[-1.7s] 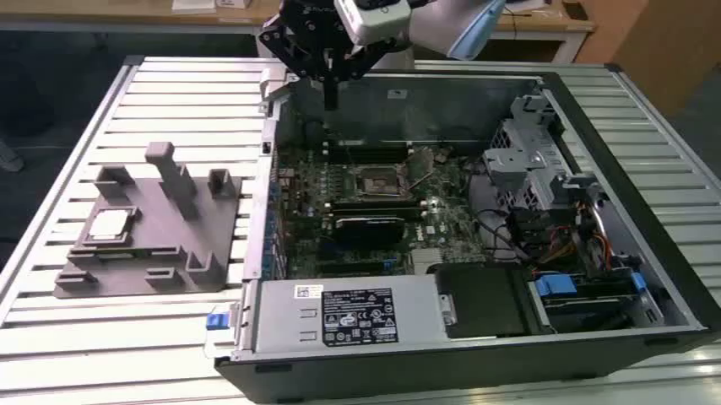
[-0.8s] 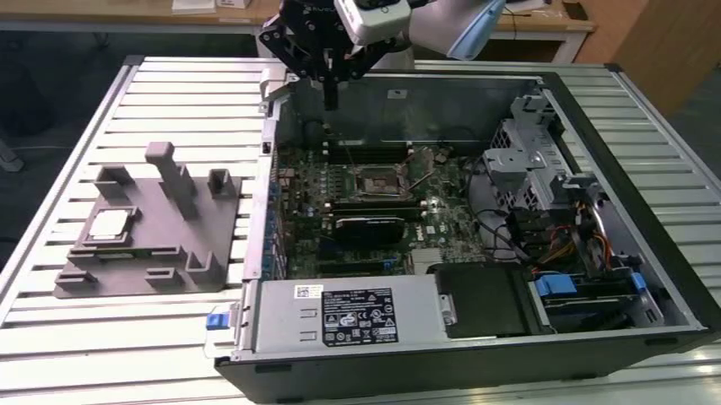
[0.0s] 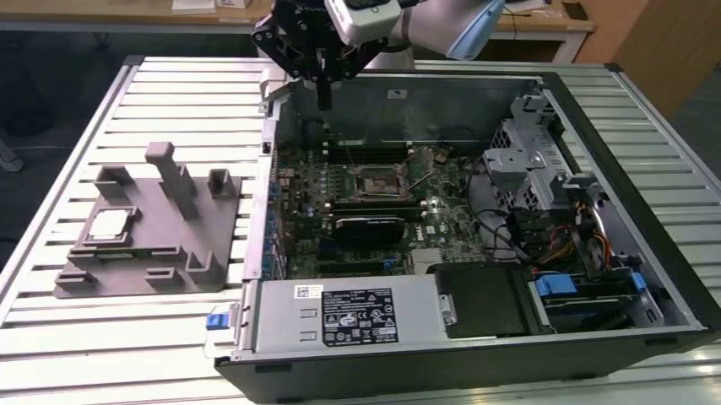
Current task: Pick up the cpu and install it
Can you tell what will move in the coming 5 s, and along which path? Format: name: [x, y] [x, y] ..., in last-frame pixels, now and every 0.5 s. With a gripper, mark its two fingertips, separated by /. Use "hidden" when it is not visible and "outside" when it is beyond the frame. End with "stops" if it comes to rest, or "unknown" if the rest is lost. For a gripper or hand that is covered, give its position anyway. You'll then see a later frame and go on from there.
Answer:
gripper: [329, 119]/[329, 119] [323, 119]/[322, 119] [315, 119]/[314, 119] [304, 119]/[304, 119] [292, 120]/[291, 120] [279, 121]/[278, 121] [267, 122]/[267, 122] [255, 123]/[255, 123] [246, 124]/[245, 124] [236, 124]/[236, 124] [227, 125]/[227, 125]

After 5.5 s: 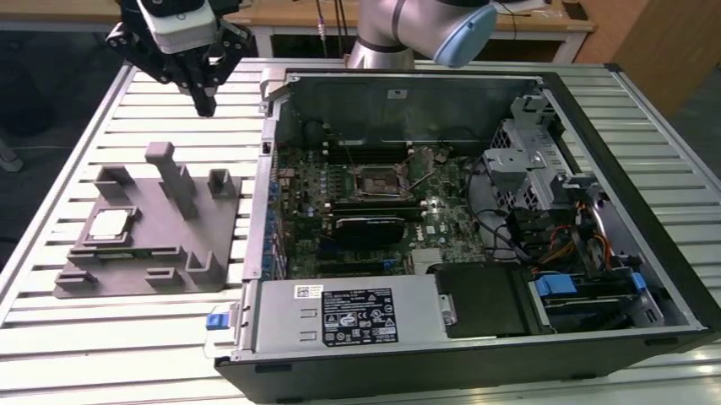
gripper: [217, 126]/[216, 126] [208, 127]/[208, 127] [203, 130]/[202, 130] [199, 133]/[198, 133] [195, 136]/[194, 136] [191, 139]/[190, 139] [187, 142]/[187, 142] [183, 144]/[183, 144] [178, 148]/[177, 148] [170, 151]/[170, 151] [161, 155]/[161, 155]

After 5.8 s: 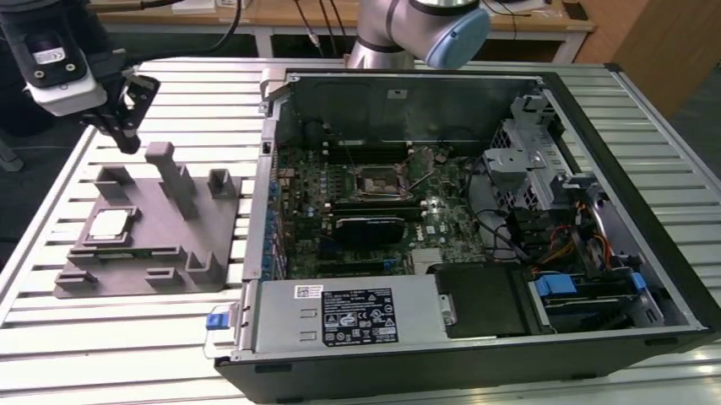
gripper: [146, 160]/[146, 160] [138, 164]/[137, 164] [132, 167]/[132, 167] [128, 170]/[128, 170] [127, 172]/[126, 172] [127, 172]/[126, 172] [126, 173]/[125, 173] [123, 175]/[123, 175] [118, 176]/[118, 176] [114, 178]/[114, 178] [114, 181]/[114, 181]

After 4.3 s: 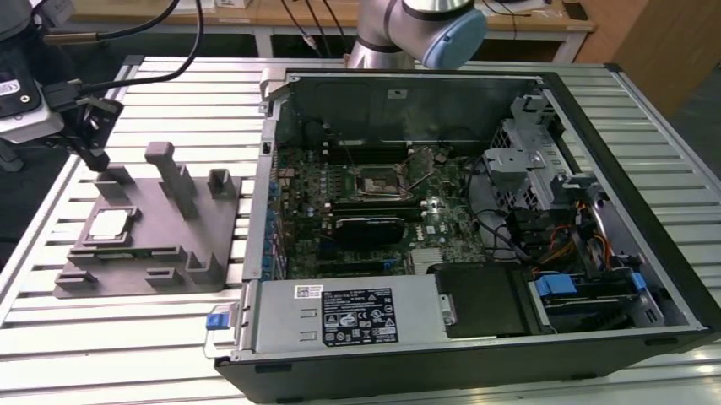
gripper: [116, 177]/[115, 177] [114, 179]/[114, 179] [114, 183]/[113, 183] [112, 186]/[111, 186] [109, 190]/[109, 190] [107, 194]/[106, 194] [107, 199]/[106, 199] [109, 205]/[108, 205] [111, 210]/[110, 210] [113, 216]/[112, 216] [115, 221]/[115, 221]

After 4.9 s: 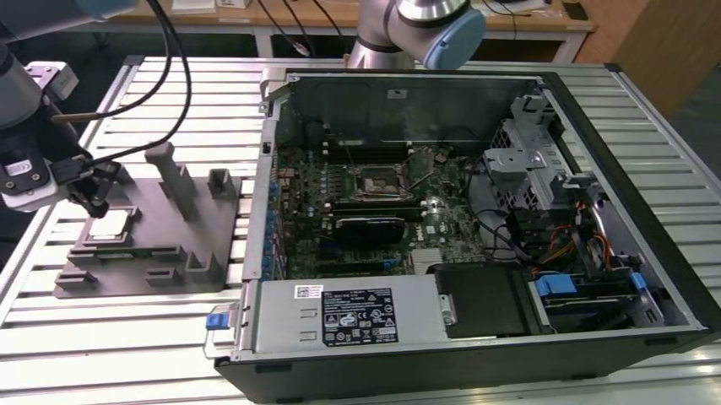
gripper: [115, 220]/[114, 220] [117, 225]/[117, 225] [119, 228]/[119, 228] [119, 231]/[118, 231] [119, 232]/[119, 232] [119, 232]/[118, 232] [125, 232]/[113, 232] [131, 232]/[106, 232] [136, 231]/[99, 231] stops

